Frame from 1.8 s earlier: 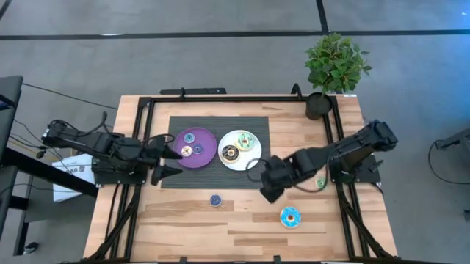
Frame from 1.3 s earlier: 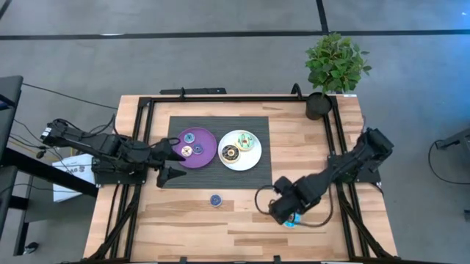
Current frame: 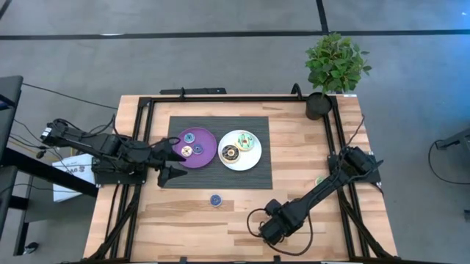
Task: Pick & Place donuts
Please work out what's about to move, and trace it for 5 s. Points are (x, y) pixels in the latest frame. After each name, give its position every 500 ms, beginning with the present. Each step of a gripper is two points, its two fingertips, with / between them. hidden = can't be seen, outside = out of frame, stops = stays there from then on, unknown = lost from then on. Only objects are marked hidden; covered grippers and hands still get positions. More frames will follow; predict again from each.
large blue frosted donut: hidden hidden hidden hidden hidden hidden hidden hidden hidden (275, 180) (250, 161)
robot's right gripper: (278, 232)/(291, 219) (280, 229)/(292, 216) (281, 230)/(292, 217) (284, 231)/(295, 218) (286, 226)/(294, 216) (286, 224)/(292, 216) (287, 223)/(292, 217) (289, 221)/(294, 216) (274, 205)/(278, 201) (271, 187)/(273, 181) (244, 168)/(247, 164)

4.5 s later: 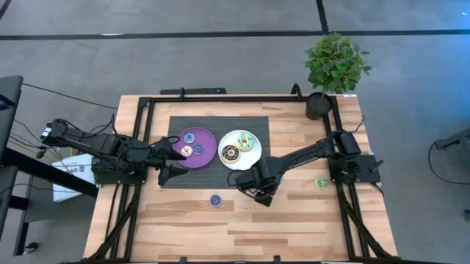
large blue frosted donut: (275, 180) (250, 161) (247, 157) stops
robot's right gripper: (271, 187)/(273, 181) (244, 168)/(247, 164) (239, 162)/(242, 158) (242, 160)/(246, 156) (242, 163)/(246, 159) (243, 162)/(247, 158) (243, 161)/(247, 157) (242, 163)/(248, 157) (244, 163)/(250, 156) (247, 163)/(252, 155) (265, 175)/(266, 174)

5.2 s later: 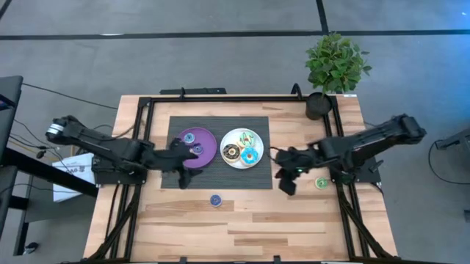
robot's left gripper: (199, 158)/(203, 171) (211, 173)/(217, 187) (212, 192)/(217, 207) (216, 195)/(218, 209) (214, 193)/(217, 207) (215, 192)/(218, 206) (217, 195)/(220, 208) (217, 195)/(219, 208) (217, 197)/(219, 206) (216, 194)/(218, 203) (223, 165)/(225, 174)
robot's right gripper: (275, 177)/(276, 176) (290, 180)/(290, 180) (291, 181)/(291, 181) (288, 181)/(288, 181) stops

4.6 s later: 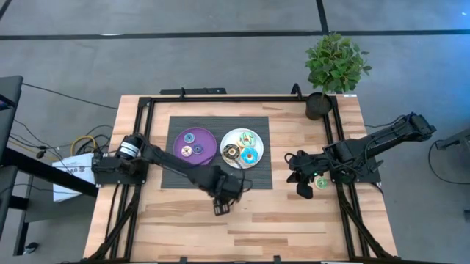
robot's left gripper: (220, 190)/(222, 199) (217, 156)/(219, 165) (206, 136)/(210, 143) (202, 129)/(205, 135) (200, 131)/(204, 137) (199, 130)/(203, 136) (199, 130)/(203, 137) (198, 130)/(204, 138) (196, 127)/(203, 137) (205, 128)/(212, 136) (223, 152)/(227, 164)
robot's right gripper: (287, 181)/(287, 181) (286, 181)/(286, 181) (282, 171)/(282, 171) (278, 162)/(278, 162) (277, 161)/(277, 161) (277, 161)/(277, 161) (277, 161)/(277, 161) (277, 161)/(277, 161) (277, 161)/(277, 161) (277, 160)/(277, 160) (272, 158)/(272, 158)

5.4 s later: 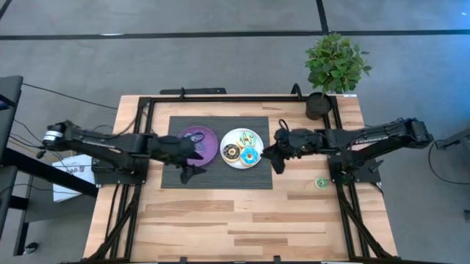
robot's left gripper: (205, 159)/(207, 170) (184, 147)/(186, 159) (182, 147)/(185, 157) (182, 144)/(186, 153) stops
robot's right gripper: (261, 155)/(262, 152) (271, 159)/(278, 149) (304, 170)/(308, 155) (314, 188)/(315, 173) (323, 189)/(323, 174) (322, 188)/(322, 176) (321, 189)/(322, 176) (321, 188)/(322, 178) (321, 187)/(322, 179) (308, 184)/(310, 176) (275, 170)/(278, 163)

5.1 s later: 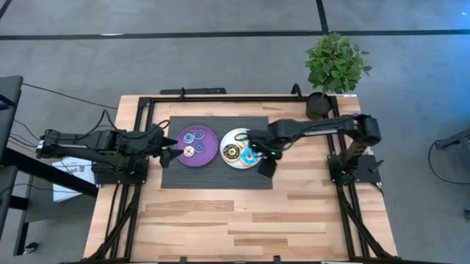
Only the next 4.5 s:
robot's left gripper: (179, 142)/(184, 151) (177, 143)/(182, 152) (176, 144)/(182, 153) (176, 143)/(182, 153) (176, 143)/(182, 153) (176, 143)/(182, 153) (176, 141)/(181, 152) (176, 143)/(181, 154) (177, 139)/(183, 150) (193, 141)/(196, 156)
robot's right gripper: (268, 168)/(271, 161) (217, 156)/(219, 151) (201, 147)/(204, 142) (208, 144)/(212, 139) (208, 147)/(214, 140) (207, 145)/(213, 137) (208, 140)/(213, 132) (219, 151)/(219, 150) (247, 160)/(247, 160) (265, 166)/(265, 166)

